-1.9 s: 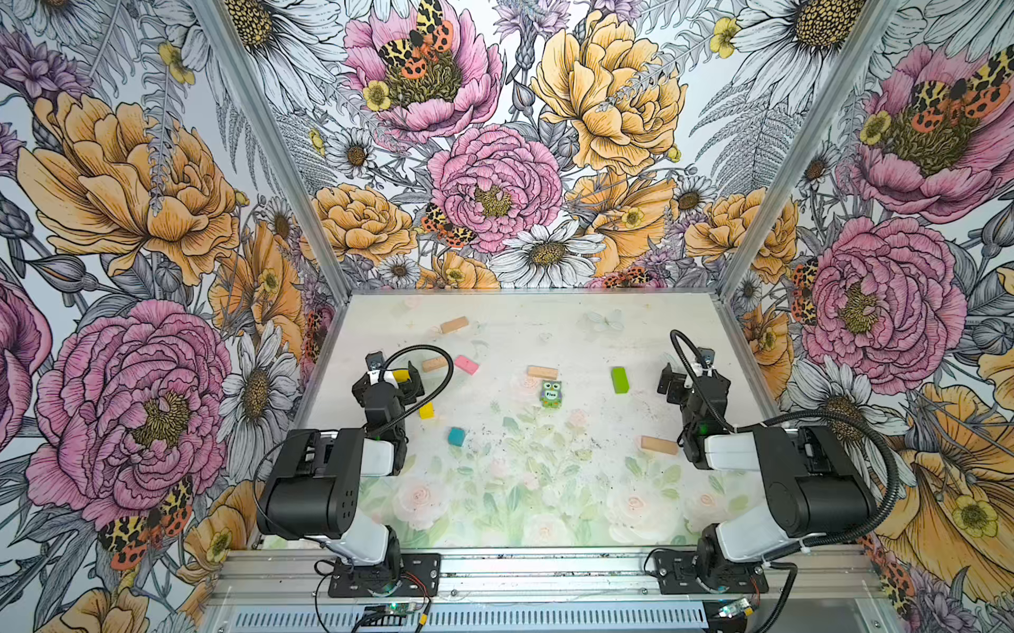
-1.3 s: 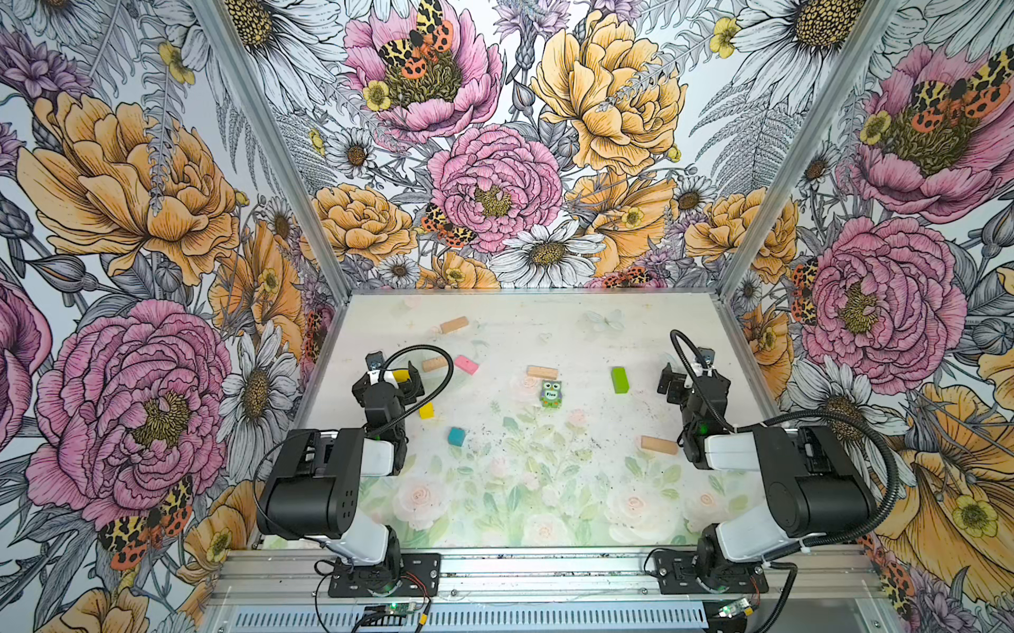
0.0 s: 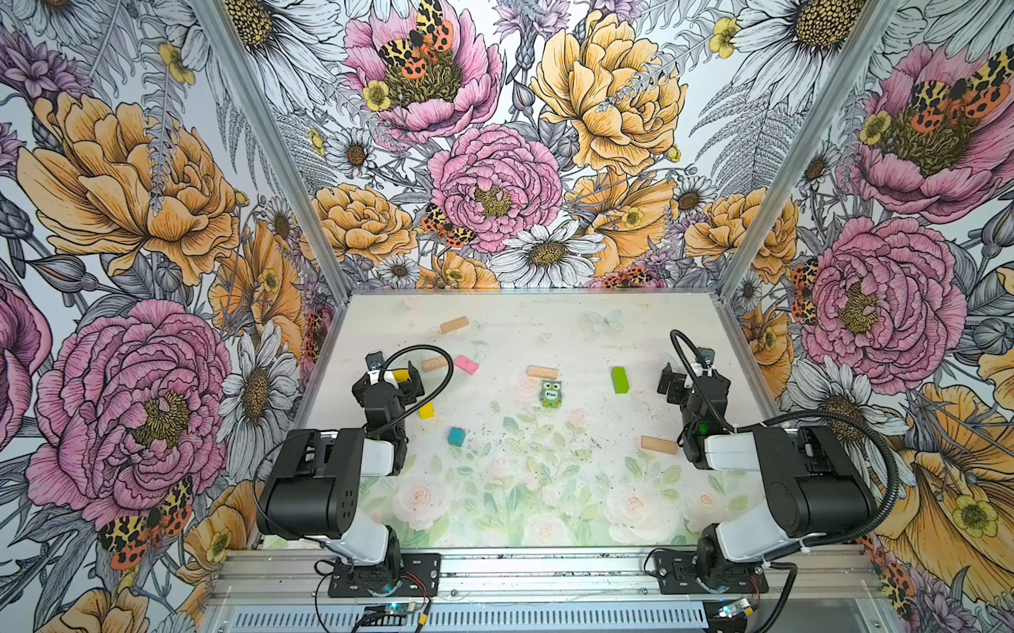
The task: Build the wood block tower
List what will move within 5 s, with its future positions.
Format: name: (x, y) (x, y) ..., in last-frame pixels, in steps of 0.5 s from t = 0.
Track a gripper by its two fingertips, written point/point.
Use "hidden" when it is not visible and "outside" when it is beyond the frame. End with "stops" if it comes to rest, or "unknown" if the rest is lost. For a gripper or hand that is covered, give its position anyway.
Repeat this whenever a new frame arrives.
left gripper: (368, 377)/(412, 362) (368, 375)/(412, 361) (366, 353)/(415, 340) (411, 370)/(465, 360) (438, 384)/(495, 375) (457, 389)/(512, 385) (465, 391)/(519, 391) stops
right gripper: (664, 372)/(708, 375) (664, 372)/(708, 375) (654, 328)/(702, 328) (635, 351)/(679, 356) (624, 382)/(667, 390) (632, 422)/(677, 432) (638, 433)/(681, 446) (636, 438)/(679, 449) (634, 438)/(676, 449) stops

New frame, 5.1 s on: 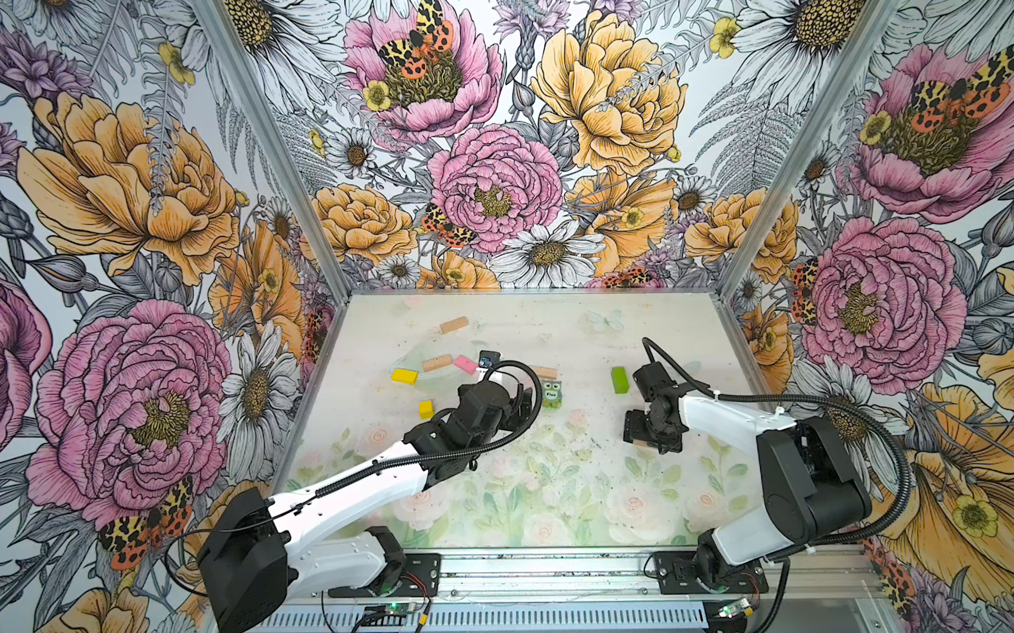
plain wooden block: (650, 443) hidden hidden (600, 418) stops
left gripper: (469, 389)/(523, 389) (470, 386)/(524, 386) (475, 378)/(529, 380) (474, 378)/(528, 379) (466, 377)/(521, 376) (450, 380)/(505, 374) (429, 389)/(483, 380) (421, 394)/(477, 385) stops
right gripper: (631, 437)/(669, 448) (597, 424)/(634, 428) (587, 418)/(624, 419) (580, 412)/(620, 414) (571, 384)/(616, 387) (549, 365)/(595, 367) (526, 362)/(570, 364) (523, 366)/(567, 369) stops

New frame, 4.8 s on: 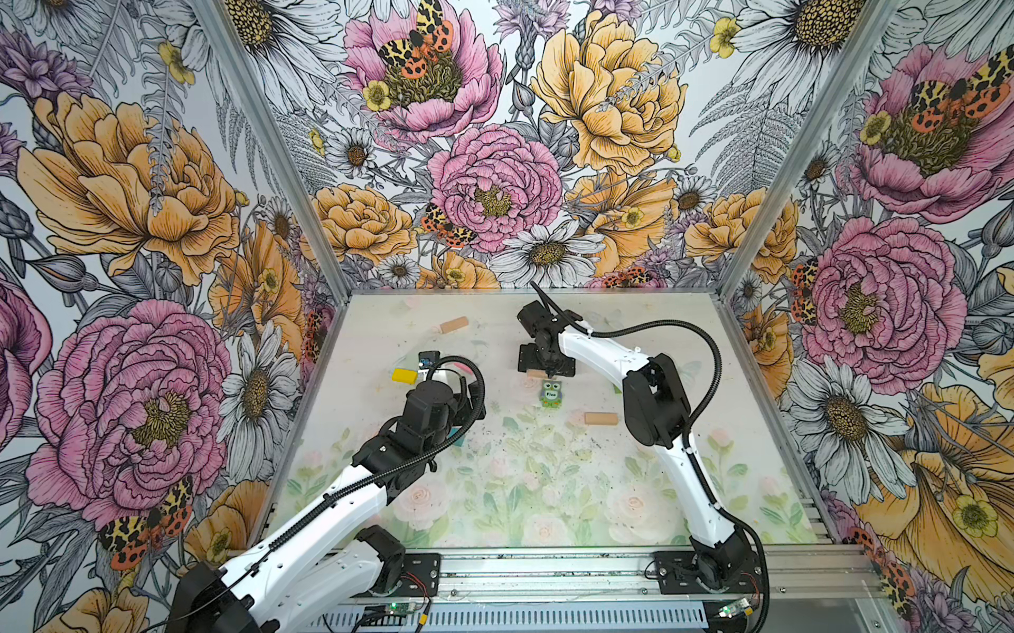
plain wooden block: (542, 372) (542, 372) (542, 371) (542, 366) hidden hidden hidden hidden hidden hidden (600, 427)
left gripper: (417, 392)/(472, 383) (415, 394)/(470, 385) (413, 396)/(468, 386) (413, 396)/(468, 387) (425, 399)/(481, 392) (436, 402)/(493, 397) stops
right gripper: (520, 369)/(562, 373) (522, 370)/(561, 373) (524, 369)/(559, 372) (529, 368)/(564, 372) (552, 391)/(589, 394) (576, 414)/(613, 417) (588, 428)/(626, 431) (586, 430)/(624, 433) (582, 429)/(621, 430) (580, 429)/(624, 430) (588, 427)/(633, 429)

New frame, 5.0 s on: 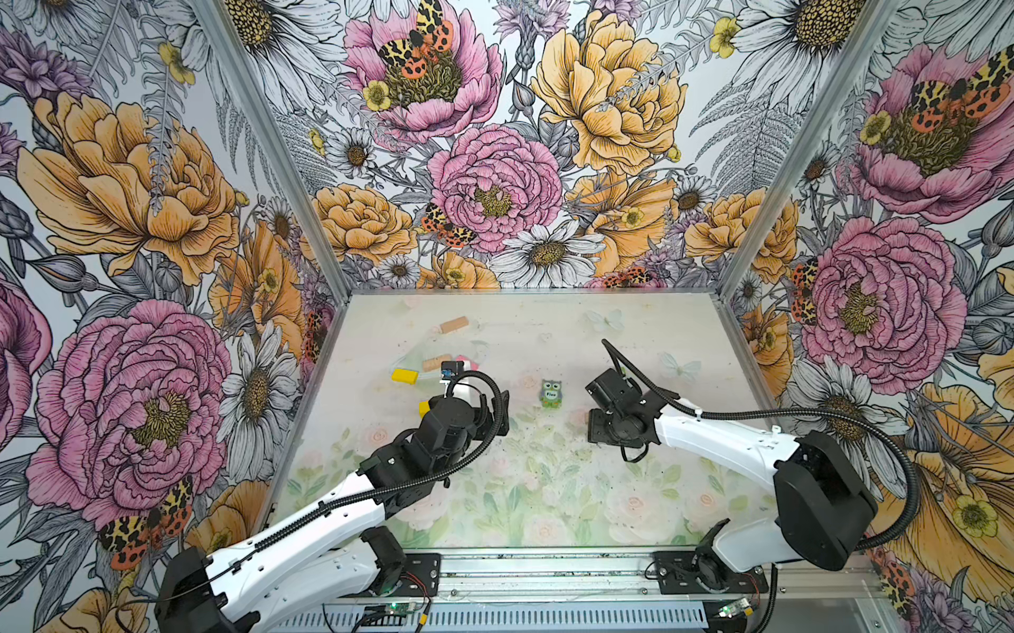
left gripper: (442, 400)/(501, 396) (440, 400)/(500, 396) (440, 401)/(500, 397) (444, 403)/(504, 401) (448, 405)/(509, 405) (452, 407)/(512, 408) (455, 407)/(516, 410) (459, 406)/(519, 411) (463, 407)/(523, 414) (471, 410)/(529, 420) (475, 411)/(532, 424)
right gripper: (589, 427)/(634, 429) (594, 434)/(618, 434) (597, 438)/(607, 438) (597, 436)/(607, 436) (597, 435)/(607, 435) (599, 430)/(609, 430) (614, 423)/(623, 424) (626, 427)/(634, 429) (623, 430)/(631, 431) (618, 428)/(625, 429) (615, 426)/(622, 428)

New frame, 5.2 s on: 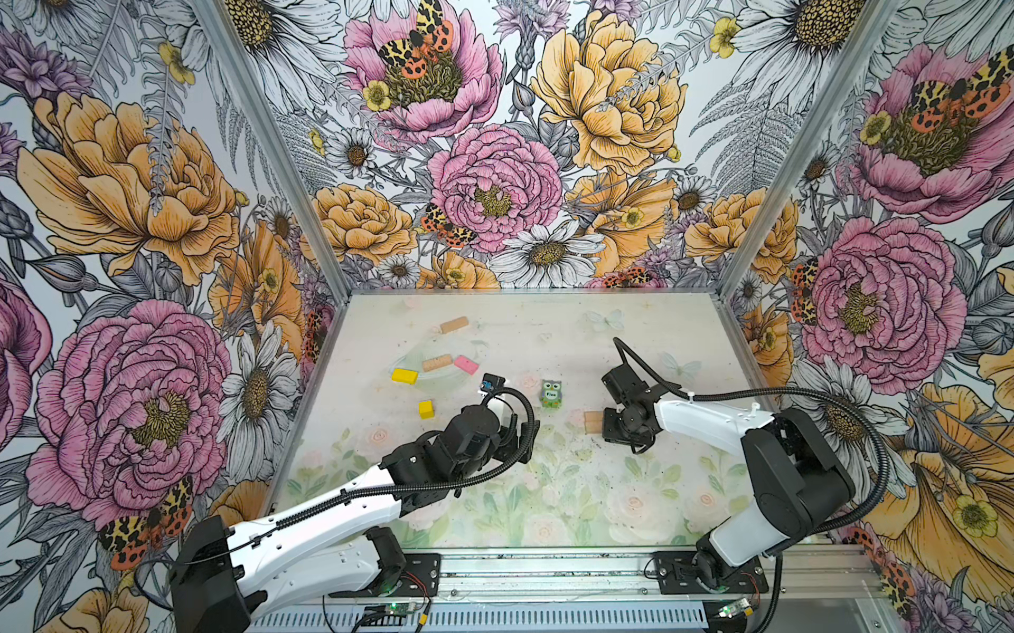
left gripper: (475, 411)/(532, 424) (452, 391)/(510, 397) (454, 393)/(511, 398) (452, 395)/(510, 398) (448, 396)/(506, 398) (445, 397)/(504, 397) (445, 398)/(503, 398) (441, 394)/(498, 393) (428, 381)/(485, 377) (417, 378)/(465, 371) (420, 375)/(461, 357)
right gripper: (615, 426)/(621, 427) (604, 411)/(635, 418) (595, 414)/(632, 419) (589, 415)/(628, 419) (587, 415)/(624, 417) (585, 415)/(621, 416) (585, 415)/(621, 416) (583, 404)/(626, 407) (584, 382)/(632, 387) (569, 373)/(616, 376) (564, 350)/(608, 357)

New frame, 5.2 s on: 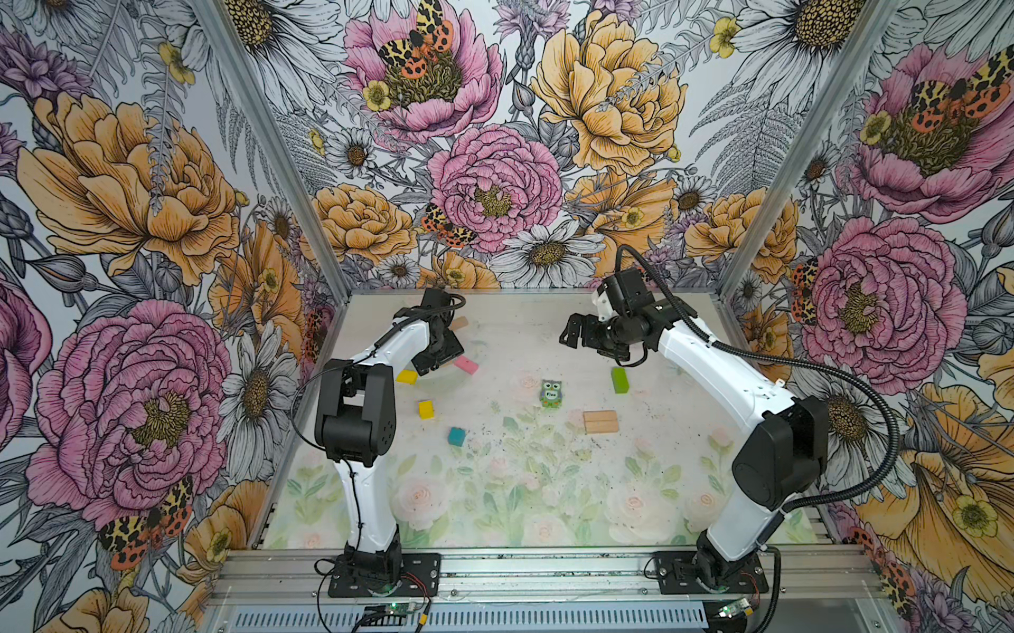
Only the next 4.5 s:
left gripper: (421, 373)/(459, 351) (420, 370)/(458, 350) (418, 369)/(458, 351) (418, 370)/(458, 354) (421, 370)/(455, 356) (423, 369)/(453, 358) (440, 356)/(470, 345) (493, 370)/(524, 364) (546, 389)/(574, 396) (580, 403)/(598, 418)
right gripper: (562, 340)/(605, 350) (564, 342)/(607, 351) (566, 343)/(609, 353) (567, 343)/(610, 353) (569, 342)/(612, 351) (570, 342)/(612, 351) (577, 337)/(619, 349) (618, 337)/(659, 354) (653, 342)/(692, 365) (671, 346)/(709, 374)

